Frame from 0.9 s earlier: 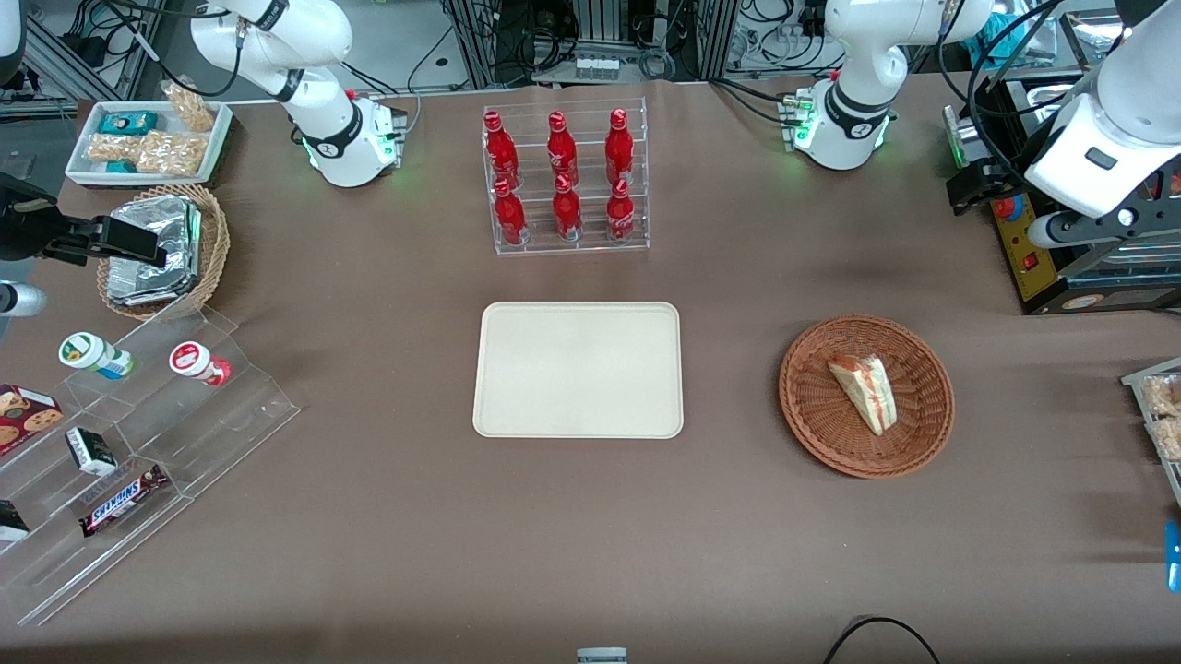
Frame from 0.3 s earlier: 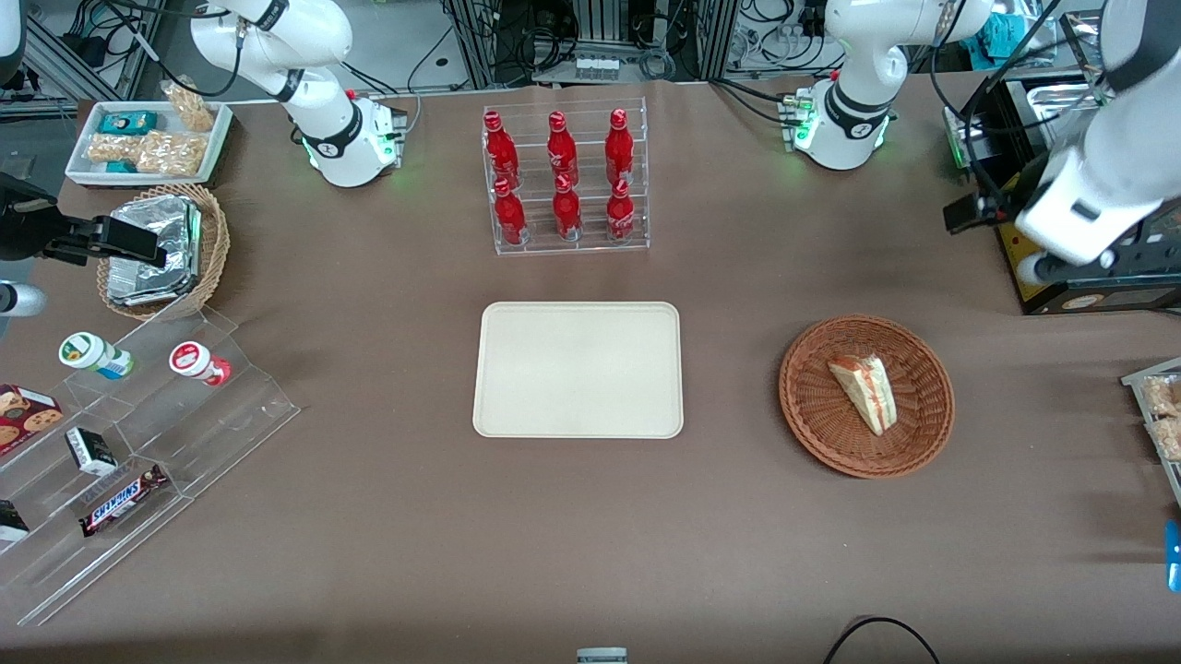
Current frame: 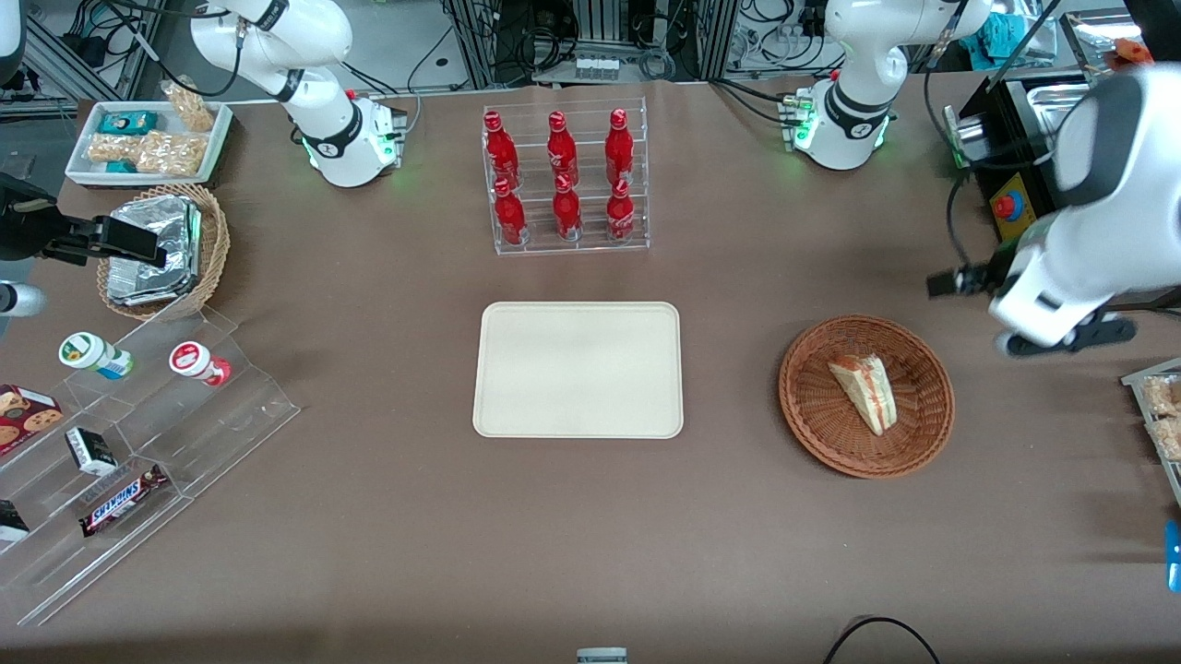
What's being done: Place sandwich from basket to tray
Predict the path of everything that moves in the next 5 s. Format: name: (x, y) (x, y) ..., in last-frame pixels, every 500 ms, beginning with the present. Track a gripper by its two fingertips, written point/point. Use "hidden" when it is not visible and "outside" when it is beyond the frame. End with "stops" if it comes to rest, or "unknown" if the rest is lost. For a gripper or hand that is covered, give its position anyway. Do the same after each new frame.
wedge sandwich: (865, 391) (865, 391) (865, 391) (864, 393) (842, 398) (751, 384) (658, 370) (600, 364) stops
gripper: (936, 289)/(1004, 277) (896, 368)/(946, 344) (866, 399)/(908, 374) (847, 404)/(885, 380) (853, 402)/(865, 395) (751, 378)/(764, 375) (632, 343)/(642, 342) (591, 343)/(601, 343) (576, 347)/(610, 345) (590, 362)/(637, 355) (742, 358)/(799, 335)

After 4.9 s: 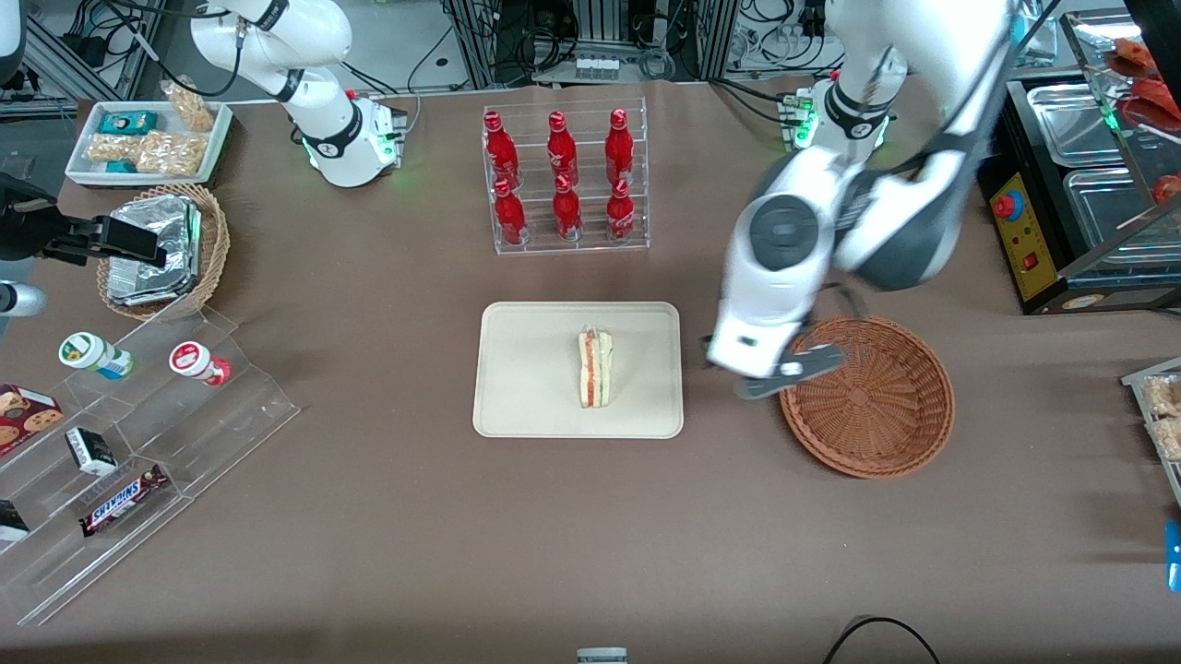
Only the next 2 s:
gripper: (723, 363)/(779, 341) (924, 301)/(992, 281) (1015, 228)/(1097, 209) (990, 236)/(1067, 221) (963, 236)/(1041, 225)

